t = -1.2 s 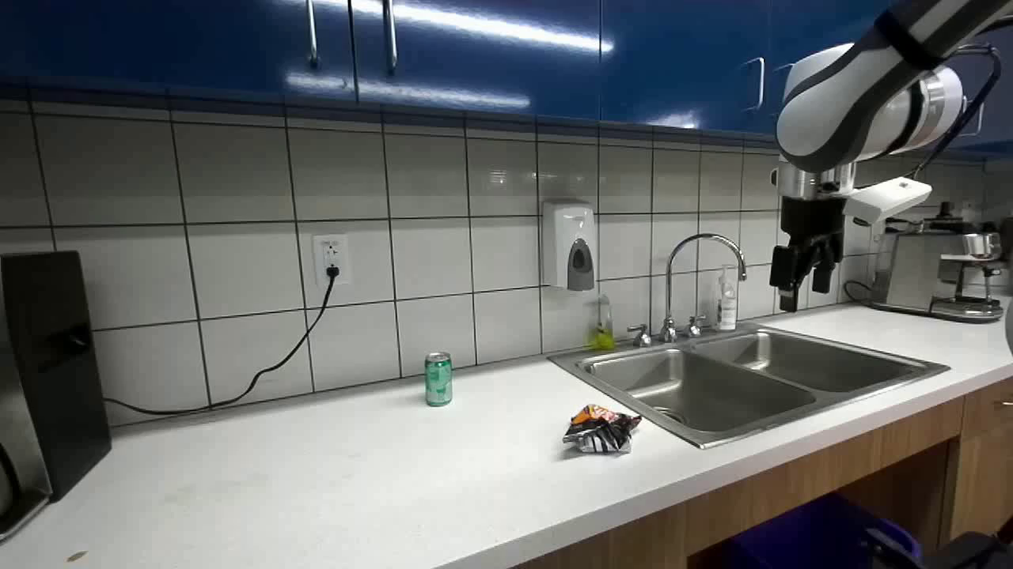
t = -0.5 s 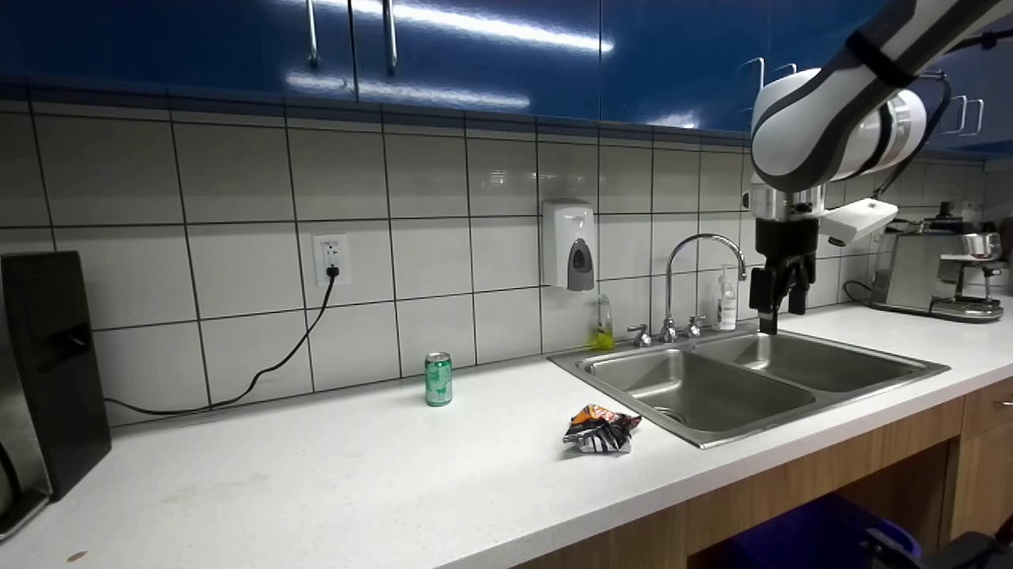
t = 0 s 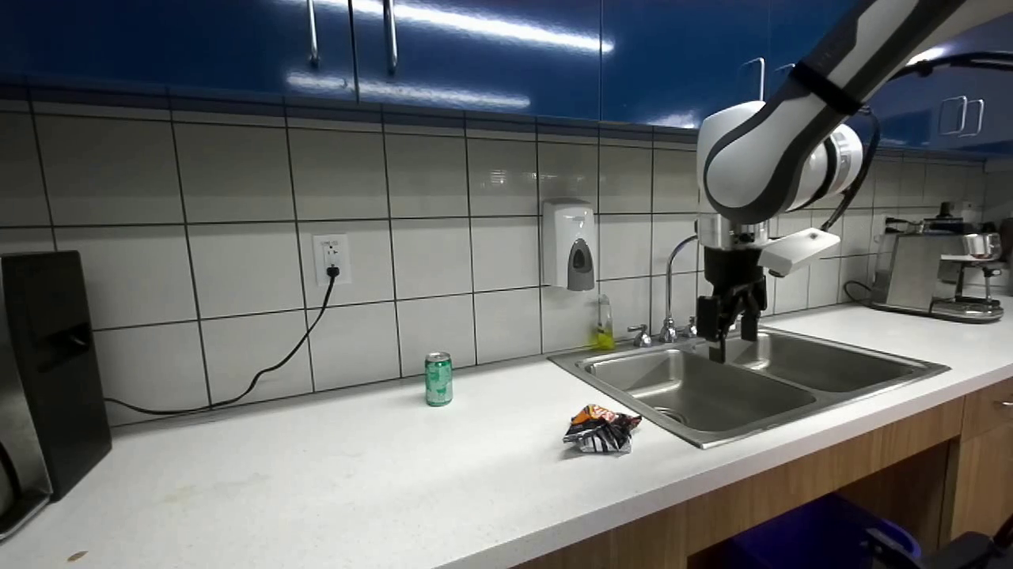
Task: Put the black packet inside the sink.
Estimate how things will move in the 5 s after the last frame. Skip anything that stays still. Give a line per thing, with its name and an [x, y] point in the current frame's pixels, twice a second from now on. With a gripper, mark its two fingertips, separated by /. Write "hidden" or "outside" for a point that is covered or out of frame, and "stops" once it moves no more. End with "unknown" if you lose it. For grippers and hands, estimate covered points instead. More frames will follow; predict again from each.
crumpled black snack packet: [602, 430] [602, 430] [602, 430] [602, 430] [602, 430] [602, 430] [607, 426] [611, 425] [625, 425] [630, 413] [633, 399]
gripper: [746, 339]/[720, 360] [706, 367]/[668, 389] [668, 383]/[624, 402] [643, 392]/[597, 407] [625, 402]/[578, 415] [620, 399]/[574, 412] [631, 400]/[586, 412] [636, 404]/[593, 415] [629, 417]/[611, 422] [620, 416]/[620, 416] [621, 394]/[621, 394]

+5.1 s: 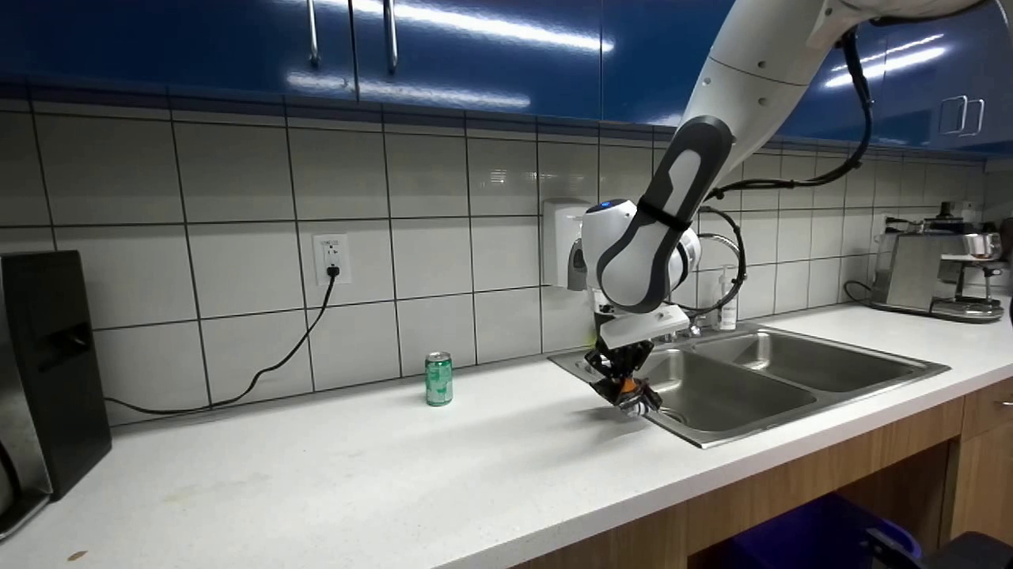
crumpled black snack packet: [633, 397] [660, 384] [686, 372] [707, 380] [719, 401] [725, 418] [728, 431] [724, 437] stops
gripper: [622, 389]/[622, 389] [644, 363]/[644, 363] [677, 355]/[676, 355] [698, 373]/[697, 373] [709, 395]/[709, 396] [721, 413]/[720, 413] [726, 430]/[726, 430] [733, 428]/[717, 434] [732, 397]/[697, 410] [734, 375]/[701, 390] [752, 355]/[722, 374]

